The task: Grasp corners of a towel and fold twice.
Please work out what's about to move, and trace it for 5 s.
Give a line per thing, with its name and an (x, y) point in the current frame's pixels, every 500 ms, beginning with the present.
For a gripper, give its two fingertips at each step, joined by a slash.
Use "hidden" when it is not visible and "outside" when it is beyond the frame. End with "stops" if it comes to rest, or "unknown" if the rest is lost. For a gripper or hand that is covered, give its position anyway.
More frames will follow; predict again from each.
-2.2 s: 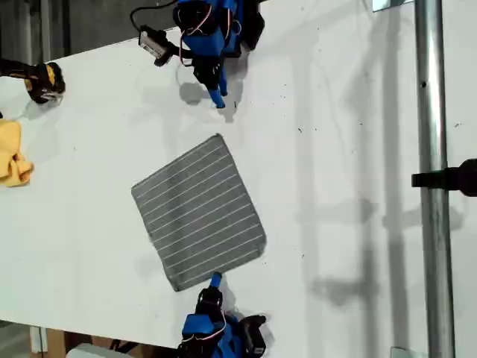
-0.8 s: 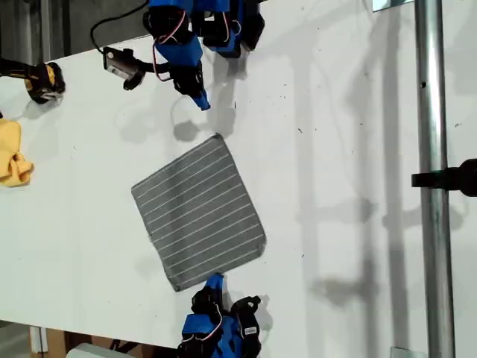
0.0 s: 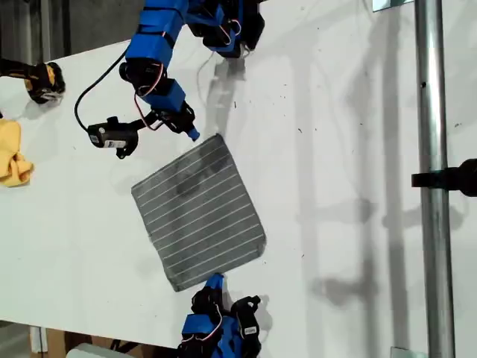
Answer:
robot's left gripper: (218, 270)/(218, 270) (218, 270)/(218, 270) (218, 270)/(218, 270) (219, 270)/(219, 270) (219, 270)/(219, 270) (219, 270)/(219, 270) (218, 269)/(218, 269) (207, 273)/(207, 273) (207, 255)/(207, 255) (225, 236)/(225, 236) (232, 238)/(229, 243)
robot's right gripper: (189, 132)/(189, 132) (188, 133)/(198, 145) (196, 131)/(210, 147) (201, 136)/(212, 150) (207, 135)/(217, 148) (207, 134)/(212, 140) (207, 135)/(208, 135) stops

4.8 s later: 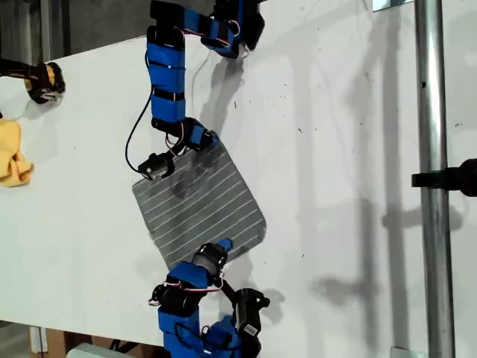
gray striped towel: (198, 209) (198, 209) (199, 209) (199, 208) (200, 208) (200, 208) (202, 206) (211, 197) (217, 197) (211, 199) (200, 203)
robot's left gripper: (232, 235)/(232, 235) (230, 243)/(221, 259) (238, 240)/(230, 258) (255, 233)/(248, 252) (259, 233)/(254, 251) (260, 233)/(256, 246) (258, 231)/(258, 232) (266, 224)/(265, 225) (280, 231)/(279, 232) (235, 232)/(235, 233) (196, 244)/(196, 245)
robot's right gripper: (208, 136)/(208, 136) (208, 136)/(208, 136) (208, 136)/(208, 136) (208, 136)/(208, 136) (210, 137)/(210, 137) (210, 139)/(210, 139) (209, 140)/(209, 140) (215, 134)/(215, 134) (227, 123)/(227, 123) (186, 142)/(186, 142) (149, 156)/(149, 157)

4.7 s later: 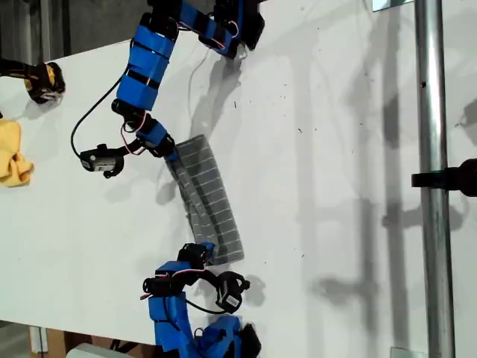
gray striped towel: (205, 201) (195, 204) (189, 207) (194, 207) (194, 203) stops
robot's left gripper: (214, 240)/(214, 241) (186, 247)/(185, 248) (196, 253)/(196, 254) (214, 249)/(214, 250) (220, 249)/(220, 251) (212, 264)/(211, 286) (215, 277)/(217, 290) (223, 270)/(223, 272) (228, 268)/(228, 269) stops
robot's right gripper: (168, 151)/(169, 151) (136, 159)/(136, 159) (154, 155)/(154, 155) (173, 150)/(173, 150) (188, 143)/(188, 144) (169, 130)/(175, 147) (162, 98)/(163, 116) (182, 87)/(180, 104) (160, 110)/(163, 128) (168, 134)/(173, 151) (176, 141)/(182, 157)

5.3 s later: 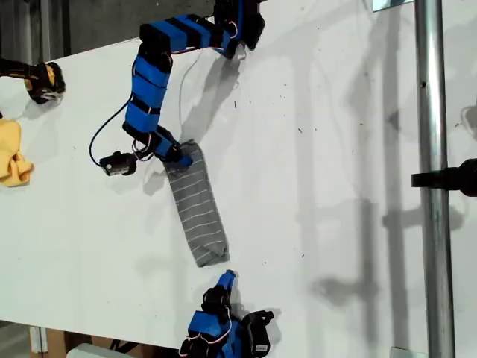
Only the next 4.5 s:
gray striped towel: (196, 203) (196, 189) (198, 149) (204, 146) (201, 160) (201, 165) (201, 169) (199, 170) stops
robot's right gripper: (180, 149)/(184, 156) (183, 136)/(184, 137) (192, 87)/(192, 87) (195, 99)/(195, 100) (176, 134)/(176, 135) (184, 165)/(184, 165) (195, 179)/(194, 180) (153, 178)/(152, 185) (146, 135)/(145, 140) (186, 107)/(186, 107)

